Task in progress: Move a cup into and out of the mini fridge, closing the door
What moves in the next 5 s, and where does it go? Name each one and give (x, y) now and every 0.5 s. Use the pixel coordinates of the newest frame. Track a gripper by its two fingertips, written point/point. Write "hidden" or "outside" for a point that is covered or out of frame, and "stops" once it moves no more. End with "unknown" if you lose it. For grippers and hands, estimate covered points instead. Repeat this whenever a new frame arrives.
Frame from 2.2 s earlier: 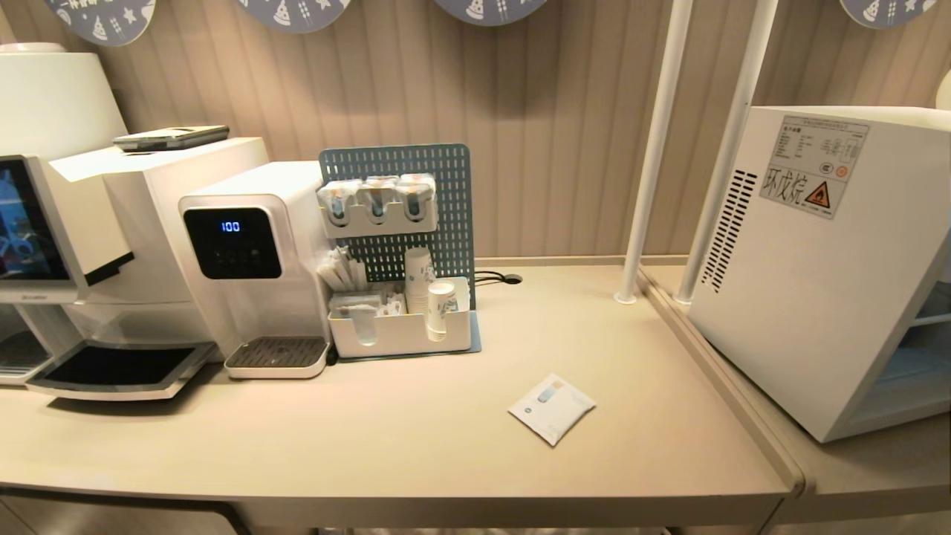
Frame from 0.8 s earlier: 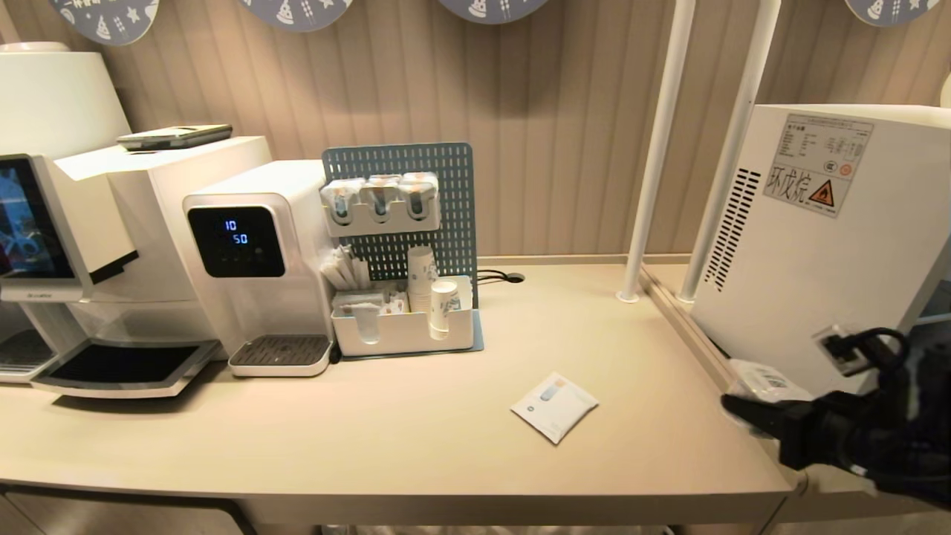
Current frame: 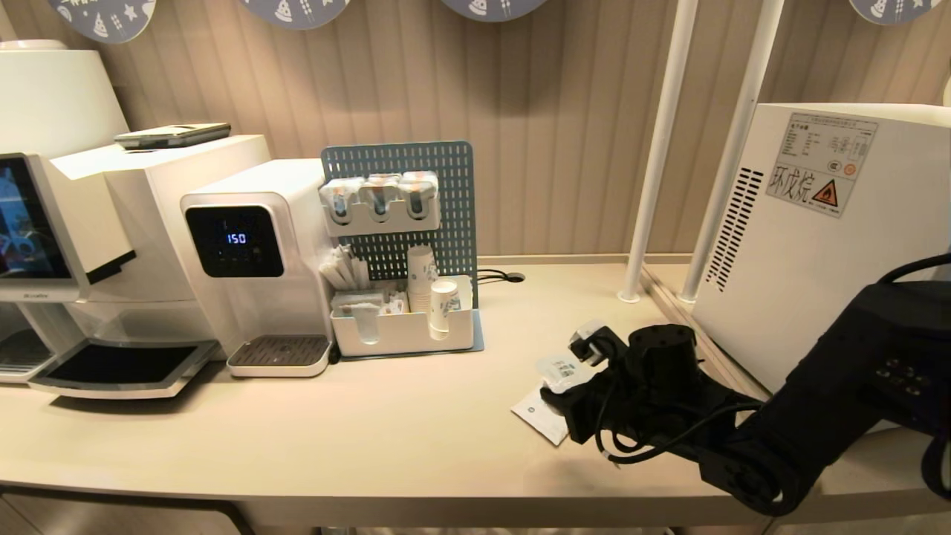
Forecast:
small sealed yogurt cup: (568, 382) (538, 410) (521, 429) stops
robot's right gripper: (548, 395)/(563, 384) (514, 424)/(528, 412) (511, 439)/(525, 426) (514, 430)/(529, 419) (515, 429)/(529, 418) (511, 435)/(542, 412) (522, 453)/(565, 421) (558, 459)/(609, 423) (705, 407)/(730, 398) (814, 150)/(817, 150) outside

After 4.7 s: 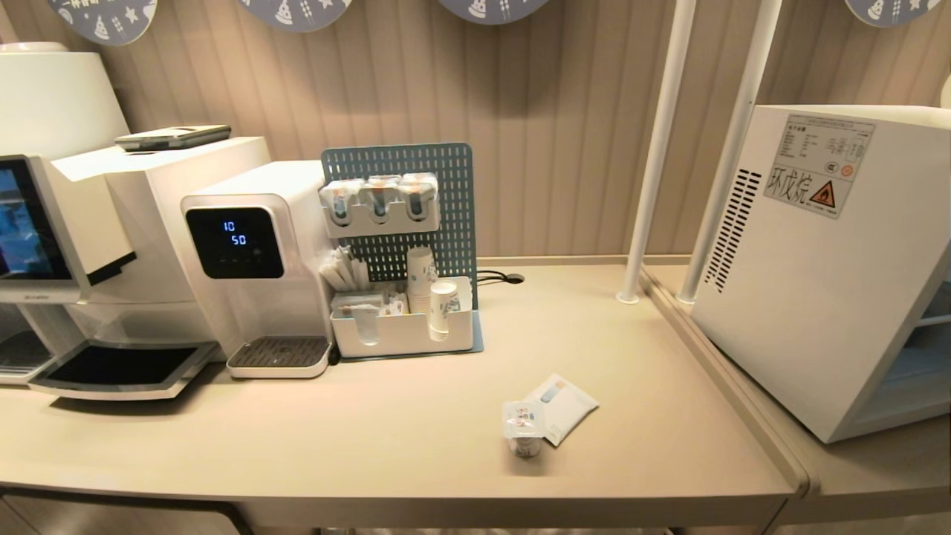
small sealed yogurt cup: (523, 428) (523, 428) (523, 428) (523, 428) (521, 409) (509, 383) (488, 369) (456, 360) (404, 362) (350, 364) (298, 366)
mini fridge glass door: hidden hidden hidden hidden hidden hidden hidden (922, 329) (901, 312) (875, 307) (849, 314)

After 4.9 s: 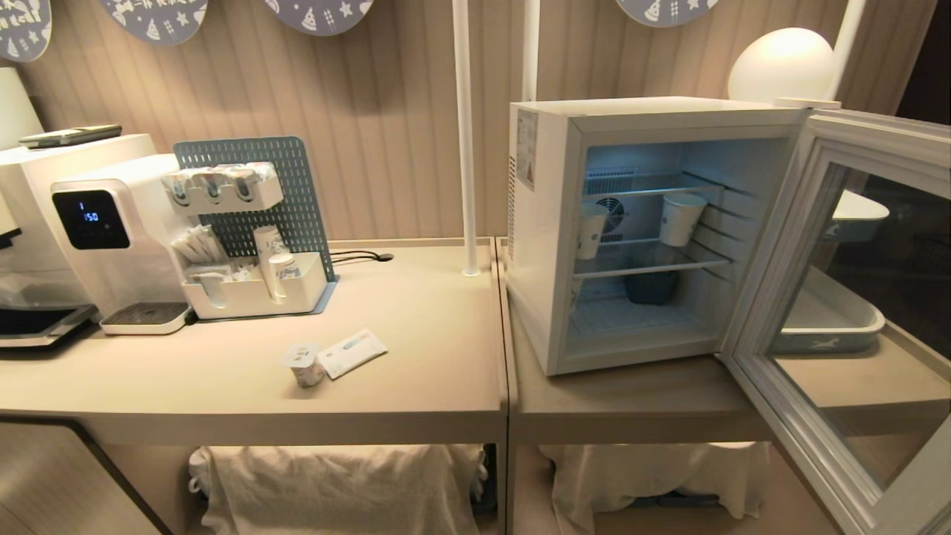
small sealed yogurt cup: (305, 366) (253, 366) (216, 369) (204, 370) stops
mini fridge glass door: (853, 314) (826, 321) (802, 326) (792, 327) (782, 327) (749, 324) (675, 314) (603, 296) (570, 269) (565, 259) (559, 254)
robot's right gripper: outside outside outside outside (934, 405)/(935, 405) (823, 424)/(823, 424) (728, 320)/(728, 321) (623, 308)/(624, 309) (583, 282)/(584, 282) (554, 281)/(556, 281) (563, 246)/(565, 246)

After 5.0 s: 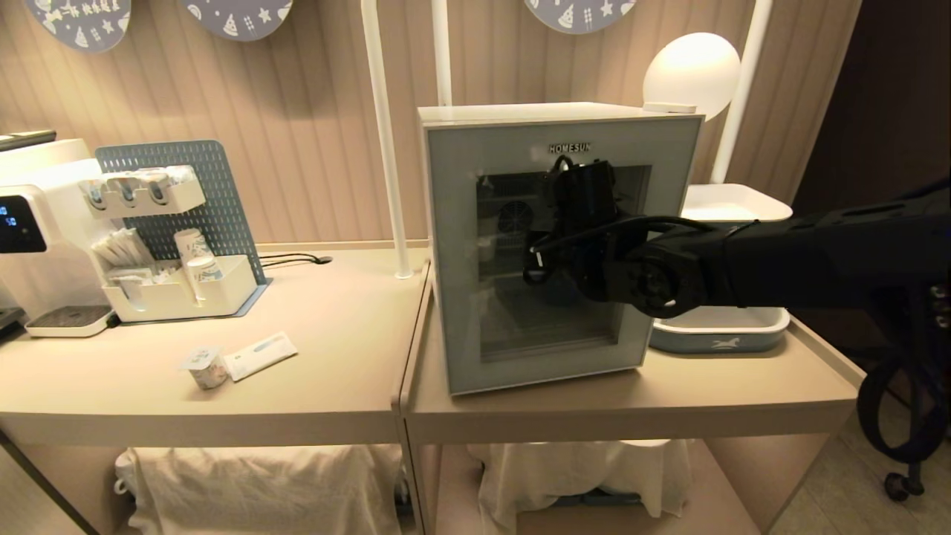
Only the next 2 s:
robot's right gripper: (563, 246)/(565, 246) (600, 234)/(602, 234) outside outside outside

